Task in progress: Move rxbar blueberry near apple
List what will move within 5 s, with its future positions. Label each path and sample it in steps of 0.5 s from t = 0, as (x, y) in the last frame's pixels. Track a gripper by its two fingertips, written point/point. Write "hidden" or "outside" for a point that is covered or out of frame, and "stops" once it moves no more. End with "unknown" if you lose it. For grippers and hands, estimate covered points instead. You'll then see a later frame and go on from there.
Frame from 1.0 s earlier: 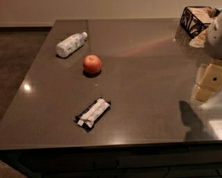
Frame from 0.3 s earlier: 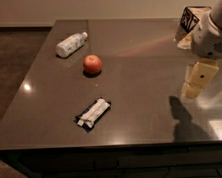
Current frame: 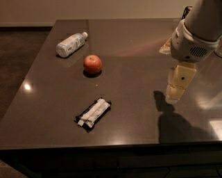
blue and white snack bar: (93, 114) (93, 114) (93, 114) (93, 114) (93, 114) (93, 114) (93, 114) (95, 104) (98, 95) (101, 83) (105, 76)
robot gripper: (171, 102)/(161, 51) (152, 114)/(136, 65) (135, 129)/(114, 80) (119, 136)/(96, 86) (109, 136)/(89, 91) (103, 133)/(87, 96) (97, 130)/(85, 100) (99, 115)/(91, 95) (100, 99)/(96, 90) (102, 89)/(100, 80) (105, 81)/(103, 73)

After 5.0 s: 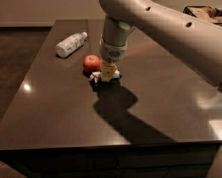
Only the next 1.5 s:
blue and white snack bar: (105, 76) (106, 78) (107, 80) (108, 81)
robot gripper: (105, 81)/(103, 73) (107, 85)/(105, 70) (110, 88)/(106, 68) (111, 90)/(107, 66)

